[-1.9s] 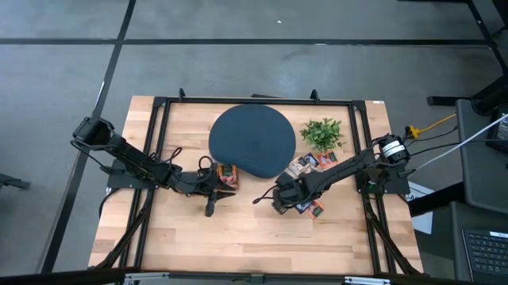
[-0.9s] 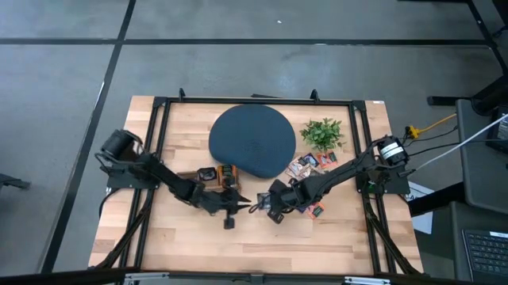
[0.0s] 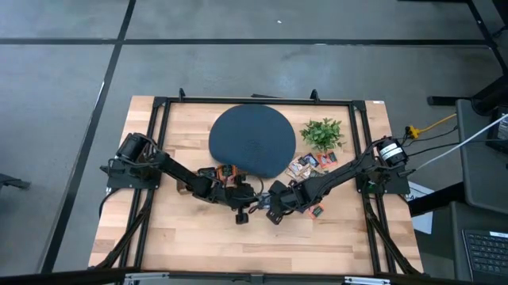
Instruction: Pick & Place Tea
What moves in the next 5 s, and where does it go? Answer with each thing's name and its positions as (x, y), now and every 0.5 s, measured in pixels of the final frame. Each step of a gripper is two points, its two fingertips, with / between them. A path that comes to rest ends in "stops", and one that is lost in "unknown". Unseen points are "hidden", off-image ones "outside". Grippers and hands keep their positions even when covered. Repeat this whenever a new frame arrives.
dark blue tea packet: (266, 201) (265, 202) (264, 204) (267, 211) (267, 212) stops
robot's left gripper: (258, 201)/(258, 201) (257, 202)/(257, 202) (257, 202)/(257, 202) (257, 203)/(257, 203) (257, 208)/(257, 208) (257, 208)/(257, 208) (256, 211)/(256, 212) stops
robot's right gripper: (271, 209)/(277, 201) (272, 208)/(277, 200) (274, 203)/(277, 199) (275, 201)/(275, 200) (274, 202)/(275, 200) (272, 204)/(275, 200) (265, 203)/(268, 198) (264, 218)/(266, 214) (265, 222)/(267, 218) (267, 222)/(269, 218) (285, 216)/(287, 212)

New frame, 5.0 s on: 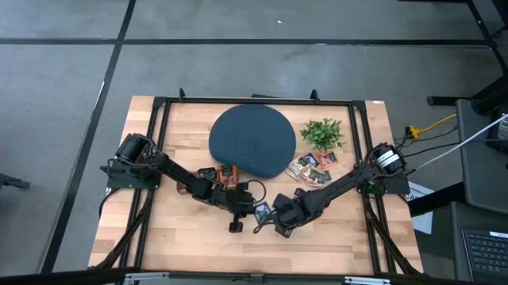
dark blue tea packet: (263, 213) (263, 214) (264, 214) (264, 213) (264, 211) (265, 210) (264, 209) (263, 209) (259, 207) (255, 204) (250, 202)
robot's left gripper: (256, 213)/(256, 213) (256, 213)/(256, 214) (258, 217)/(258, 217) (258, 213)/(258, 213) (258, 213)/(258, 213) (260, 213)/(260, 213) (260, 216)/(260, 216) (254, 202)/(254, 206) (253, 197)/(254, 206) (252, 199)/(252, 204) (250, 206)/(250, 207)
robot's right gripper: (285, 216)/(287, 212) (284, 219)/(286, 215) (282, 221)/(284, 216) (276, 218)/(278, 213) (272, 217)/(278, 210) (267, 217)/(272, 212) (269, 212)/(269, 212) (269, 211)/(269, 211) (267, 209)/(267, 209) (262, 207)/(262, 206) (263, 208)/(264, 205)

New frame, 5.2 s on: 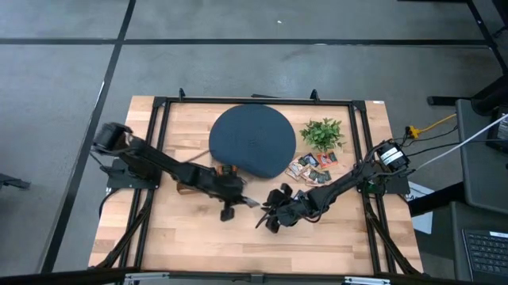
dark blue tea packet: (248, 201) (241, 187) (238, 182) (230, 178) (229, 177) (234, 180) (237, 181) (238, 183) (240, 192) stops
robot's left gripper: (246, 203)/(246, 203) (240, 189)/(240, 189) (240, 184)/(240, 184) (230, 180)/(230, 180) (230, 179)/(230, 179) (234, 182)/(233, 182) (238, 184)/(237, 185) (238, 183)/(237, 187) (239, 182)/(238, 188) (245, 187)/(244, 194) (245, 187)/(244, 193)
robot's right gripper: (262, 208)/(263, 205) (245, 202)/(247, 198) (238, 191)/(240, 184) (241, 185)/(244, 178) (241, 186)/(242, 181) (240, 187)/(243, 179) (241, 183)/(242, 181) (243, 184)/(243, 184) (243, 193)/(243, 193) stops

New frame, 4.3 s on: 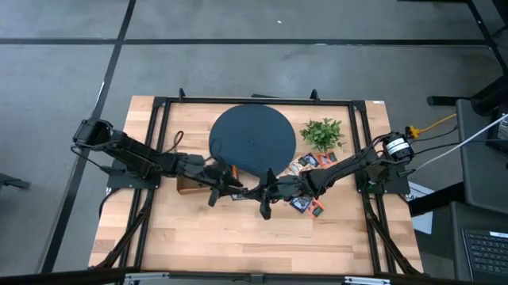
dark blue tea packet: (240, 194) (239, 194) (238, 195) (235, 193) (226, 185) (216, 177) (209, 172) (208, 175) stops
robot's left gripper: (243, 187)/(242, 193) (245, 187)/(244, 193) (245, 188)/(245, 191) (244, 192)/(244, 192) (236, 184)/(236, 184) (216, 172)/(216, 172) (208, 165)/(208, 165) (206, 163)/(207, 164) (208, 164)/(209, 168) (217, 180)/(217, 183) (224, 189)/(224, 189)
robot's right gripper: (245, 195)/(245, 195) (246, 197)/(246, 197) (245, 196)/(245, 196) (245, 197)/(245, 195) (250, 205)/(252, 198) (250, 203)/(252, 195) (250, 200)/(253, 192) (250, 200)/(253, 192) (250, 200)/(253, 192) (264, 206)/(268, 200) (289, 204)/(289, 203)

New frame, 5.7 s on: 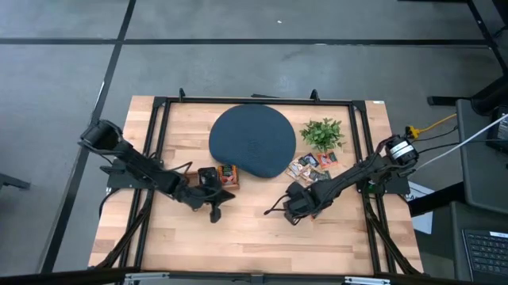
dark blue tea packet: hidden (268, 207) (253, 203) (252, 203) stops
orange tea packet: (312, 209) (298, 215) stops
robot's left gripper: (235, 197)/(235, 197) (247, 201)/(247, 201) (250, 205)/(250, 205) (248, 205)/(248, 206) (249, 211)/(249, 211) (246, 211)/(246, 211) (242, 212)/(242, 212) (242, 212)/(242, 212) (241, 212)/(241, 212) (245, 211)/(245, 211) (247, 209)/(247, 209)
robot's right gripper: (297, 207)/(298, 207) (270, 209)/(271, 209) (256, 203)/(257, 203) (258, 203)/(258, 203) (264, 201)/(266, 196) (268, 202)/(271, 194) (274, 209)/(277, 200) (271, 216)/(274, 206) (264, 210)/(268, 203) (262, 198)/(266, 193) (259, 197)/(264, 192)

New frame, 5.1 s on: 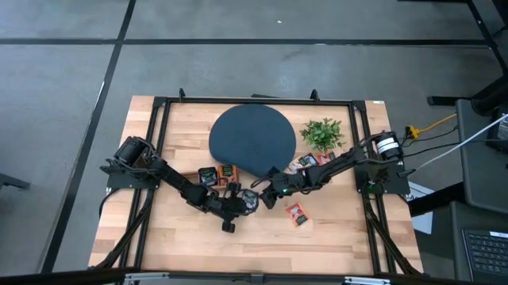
dark blue tea packet: (249, 201) (249, 201) (248, 201) (246, 202) (243, 203) (240, 203) (237, 202) (226, 195) (208, 182) (214, 178) (217, 175)
robot's left gripper: (247, 209)/(247, 209) (247, 208)/(247, 208) (248, 208)/(248, 208) (247, 203)/(247, 205) (241, 198)/(243, 204) (239, 200)/(241, 207) (238, 208)/(238, 208) (228, 200)/(228, 200) (209, 183)/(209, 183) (210, 180)/(210, 180) (210, 176)/(210, 176)
robot's right gripper: (258, 198)/(263, 193) (252, 199)/(256, 195) (254, 197)/(254, 197) (256, 200)/(256, 200) (245, 204)/(245, 204) (241, 204)/(241, 204) (241, 205)/(241, 205) (243, 206)/(243, 202) stops

